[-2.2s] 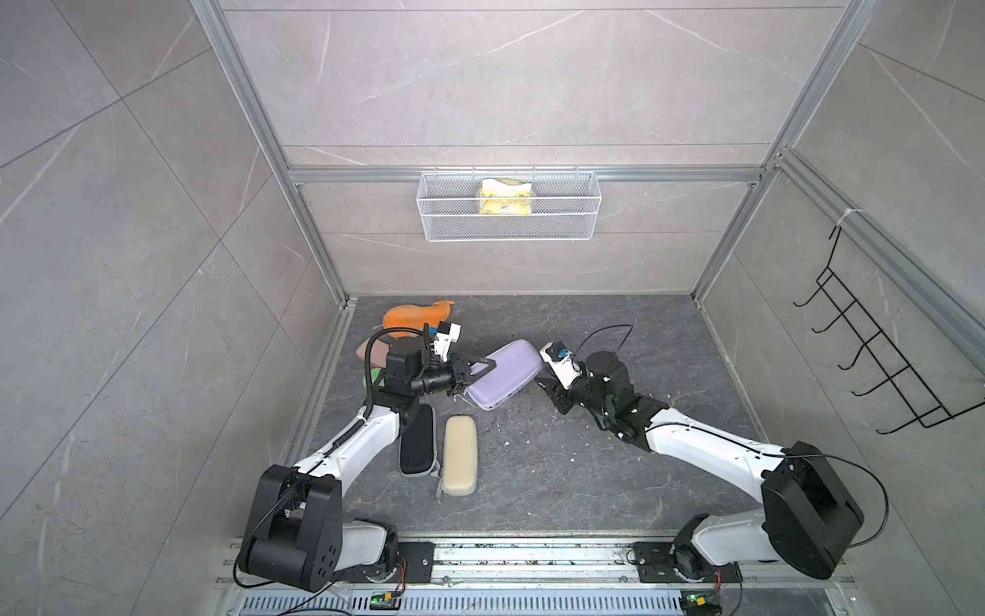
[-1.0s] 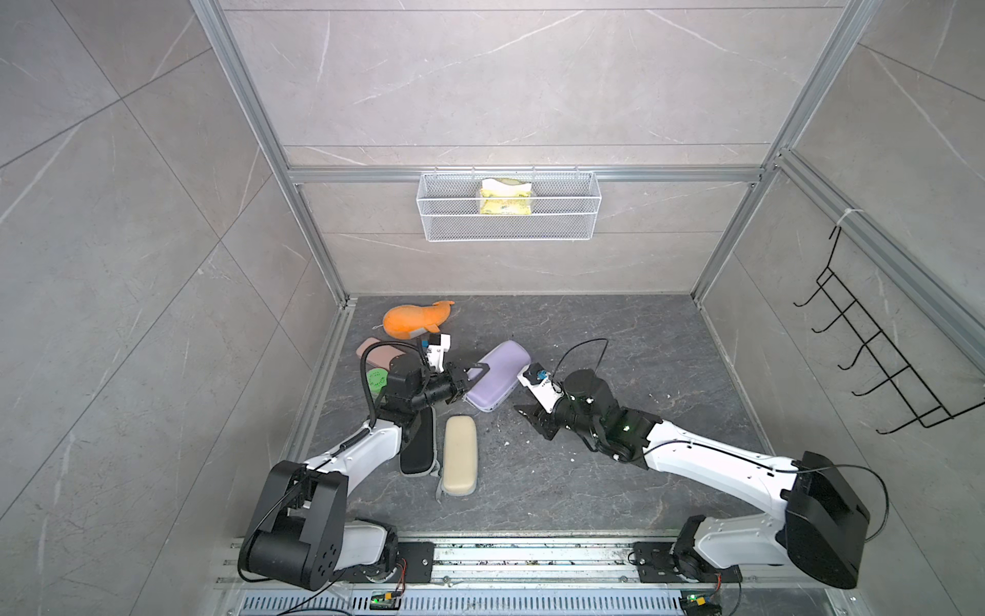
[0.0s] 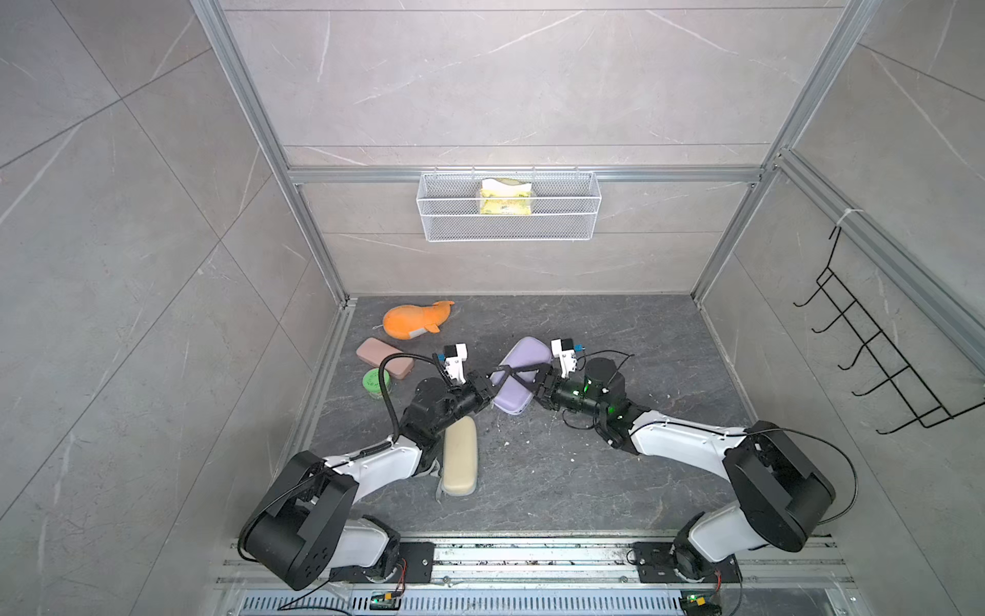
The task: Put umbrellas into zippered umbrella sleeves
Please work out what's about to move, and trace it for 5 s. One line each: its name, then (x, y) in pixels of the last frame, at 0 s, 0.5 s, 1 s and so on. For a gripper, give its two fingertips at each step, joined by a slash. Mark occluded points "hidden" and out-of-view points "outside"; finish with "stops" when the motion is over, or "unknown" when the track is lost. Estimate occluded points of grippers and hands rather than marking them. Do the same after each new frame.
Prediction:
purple zippered umbrella case: (520, 374) (509, 392) (501, 406) (497, 405) (499, 402) (503, 405) (502, 406) (502, 409) (499, 394) (506, 380) (513, 378)
robot's left gripper: (506, 372)/(509, 367) (481, 381)/(490, 370) (496, 383)/(502, 375) (499, 374)/(500, 372) (502, 373)/(503, 371) (509, 377)/(511, 375) (509, 379)/(511, 377) (510, 378)/(512, 377) (506, 366)/(508, 364) (506, 351)/(507, 349) (511, 349)/(514, 344)
robot's right gripper: (512, 372)/(520, 383) (509, 390)/(512, 394) (500, 407)/(503, 410) (519, 392)/(525, 397) (529, 408)/(539, 396) (530, 386)/(535, 378) (529, 387)/(532, 380) (531, 389)/(531, 388) (525, 433)/(531, 418) (531, 399)/(549, 390) (518, 391)/(524, 392)

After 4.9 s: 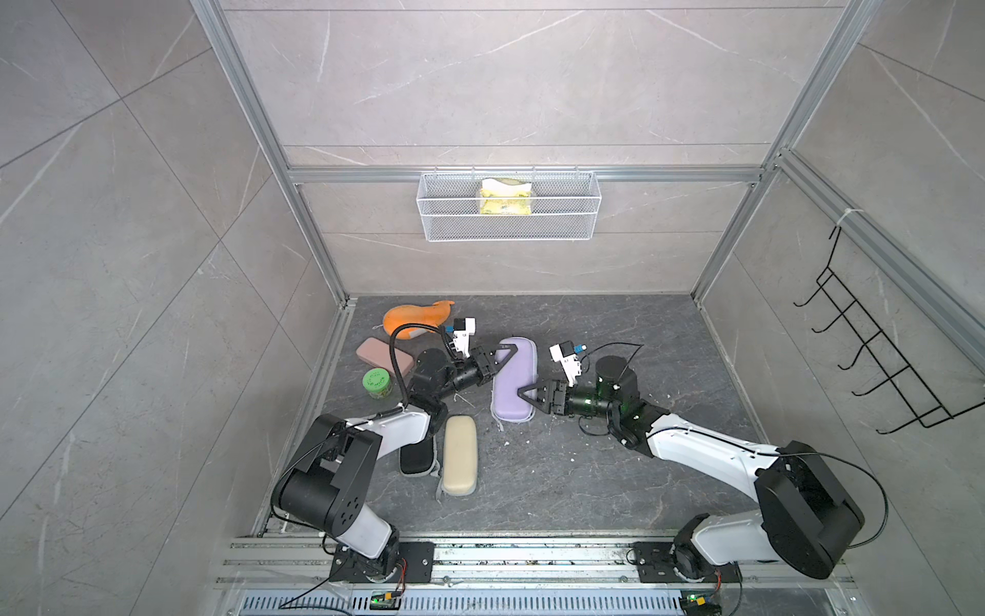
purple zippered umbrella case: (514, 379) (503, 371) (499, 371) (497, 373) (492, 375) (495, 382) (493, 386) (492, 386) (486, 384) stops
robot's left gripper: (513, 350)/(515, 347) (502, 351)/(510, 344) (499, 356)/(508, 350) (502, 353)/(506, 350) (499, 356)/(502, 354) (507, 362)/(510, 362) (506, 368)/(510, 369) (504, 368)/(509, 369) (495, 362)/(500, 363) (492, 355)/(497, 354) (485, 358)/(490, 356)
robot's right gripper: (518, 392)/(527, 393) (512, 386)/(514, 386) (508, 386)/(509, 386) (506, 388)/(507, 387) (532, 381)/(539, 375) (517, 401)/(523, 390) (513, 392)/(517, 385) (514, 390)/(514, 389) (508, 406)/(508, 405) (501, 421)/(501, 420) (494, 431)/(494, 430)

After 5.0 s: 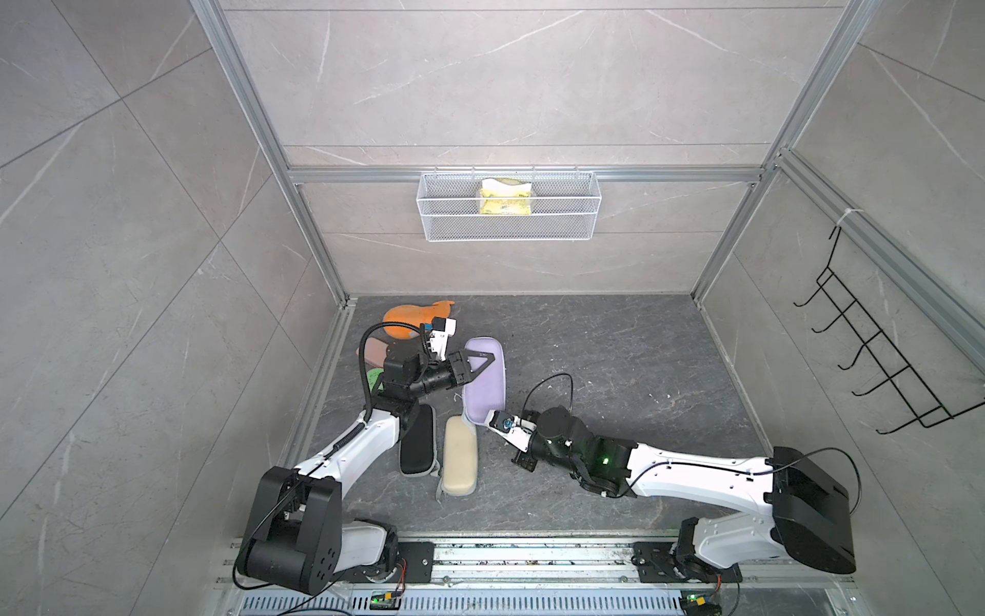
purple zippered umbrella case: (483, 380) (479, 383) (482, 379) (486, 374) (489, 373) (489, 371) (488, 368) (488, 366) (524, 406) (540, 423) (538, 426)
robot's left gripper: (486, 358)/(491, 355) (475, 358)/(480, 355) (477, 355)/(482, 352) (485, 355)/(490, 352) (485, 353)/(491, 351) (485, 352)/(491, 350) (485, 351)/(491, 348) (482, 347)/(487, 344) (525, 388)/(531, 385) (544, 409)/(552, 406) (522, 410)/(547, 404)
robot's right gripper: (495, 431)/(495, 430) (482, 432)/(482, 431) (474, 428)/(475, 427) (481, 423)/(481, 422) (478, 421)/(479, 421) (477, 419)/(478, 418) (476, 416)/(477, 415) (512, 391)/(526, 382) (539, 393)/(556, 387) (549, 389)/(566, 384) (554, 386)/(571, 380)

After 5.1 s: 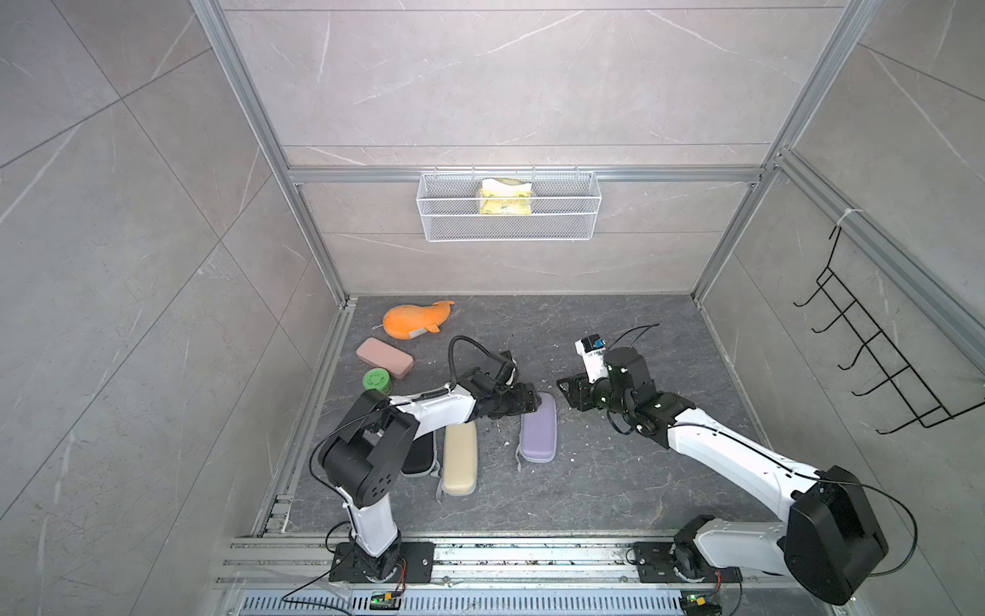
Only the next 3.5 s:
robot's left gripper: (513, 407)/(540, 402) (429, 379)/(467, 386) (361, 413)/(402, 404) (373, 397)/(411, 394) (361, 389)/(398, 381) stops
robot's right gripper: (558, 383)/(575, 378) (620, 360)/(651, 361) (632, 375)/(663, 377) (621, 376)/(659, 376) stops

